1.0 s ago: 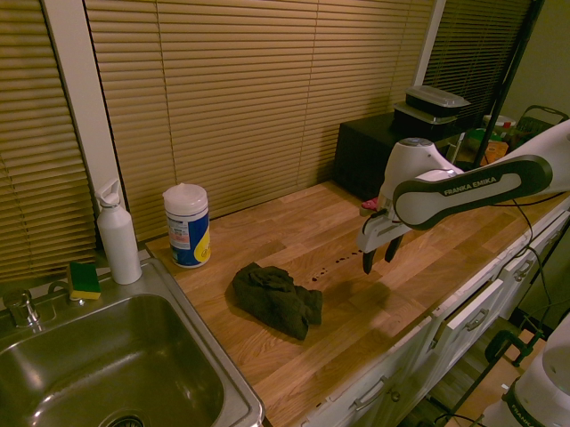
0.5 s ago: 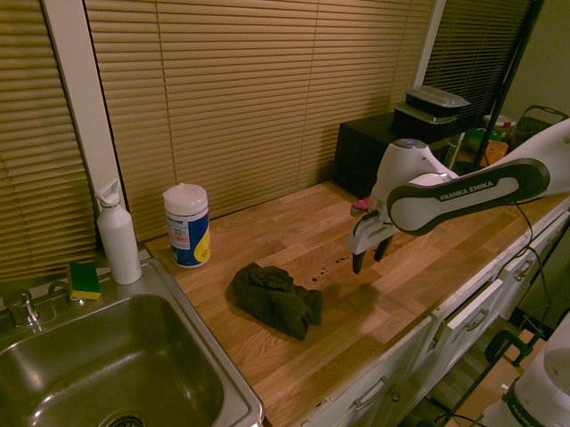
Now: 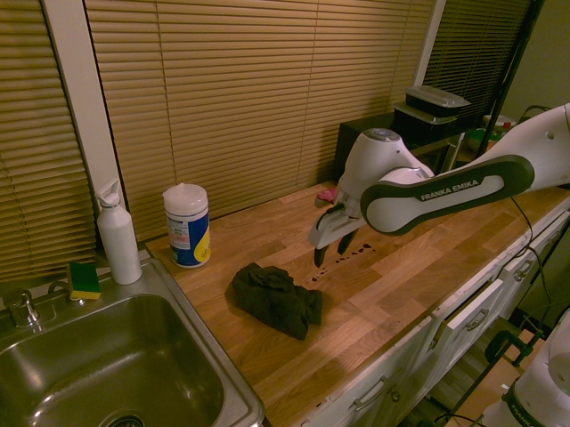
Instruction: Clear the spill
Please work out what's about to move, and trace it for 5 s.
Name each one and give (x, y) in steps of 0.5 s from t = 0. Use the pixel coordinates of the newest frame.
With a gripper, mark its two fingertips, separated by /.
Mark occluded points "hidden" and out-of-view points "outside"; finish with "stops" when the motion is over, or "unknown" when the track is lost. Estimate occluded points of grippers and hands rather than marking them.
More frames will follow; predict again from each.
dark green towel: (278, 300) (278, 300) (278, 300) (278, 300) (278, 301) (283, 296) (302, 286) (327, 272) (349, 260) (370, 253) (375, 254)
gripper: (341, 250)/(319, 263) (302, 260)/(280, 275) (290, 279)/(269, 296) (290, 285)/(268, 302) (288, 286)/(270, 300) (289, 287)/(279, 294) (307, 275)/(303, 278) (334, 263)/(330, 266) (357, 253)/(352, 255) (382, 247)/(378, 248) (392, 246)/(387, 247)

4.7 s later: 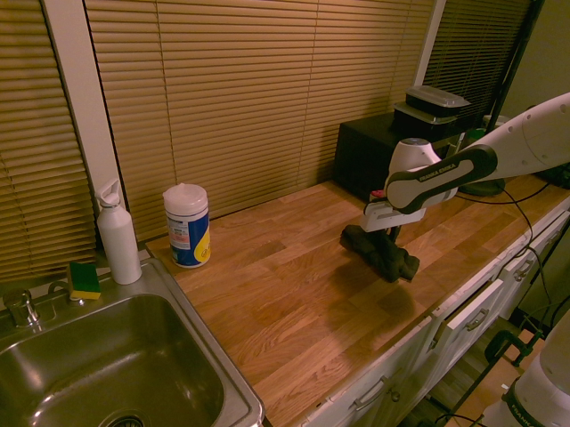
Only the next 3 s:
dark green towel: (380, 251) (370, 257) (352, 266) (322, 281) (291, 293) (276, 301) (275, 302)
gripper: (390, 246)/(386, 247) (386, 247)/(381, 248) (355, 259)/(350, 261) (322, 271)/(317, 275) (286, 284)/(281, 288) (269, 290)/(264, 295) (267, 283)/(257, 291)

